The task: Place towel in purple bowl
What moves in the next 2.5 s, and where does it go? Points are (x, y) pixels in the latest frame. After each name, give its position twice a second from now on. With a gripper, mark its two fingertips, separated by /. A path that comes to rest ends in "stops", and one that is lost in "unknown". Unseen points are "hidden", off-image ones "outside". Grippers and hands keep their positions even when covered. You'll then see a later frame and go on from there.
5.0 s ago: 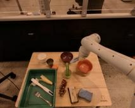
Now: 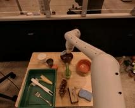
small gray towel: (64, 53) (64, 53) (64, 53) (65, 53) (66, 55) (67, 56)
robot's right gripper: (67, 52)/(67, 52) (67, 52)/(67, 51) (67, 53)/(67, 51) (69, 57)/(67, 49) (69, 59)/(68, 48) (70, 59)/(68, 48)

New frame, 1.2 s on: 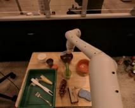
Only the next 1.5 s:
small gray towel: (64, 53) (65, 54) (66, 55) (67, 57)
robot's right gripper: (68, 55)/(67, 50) (69, 58)/(68, 48) stops

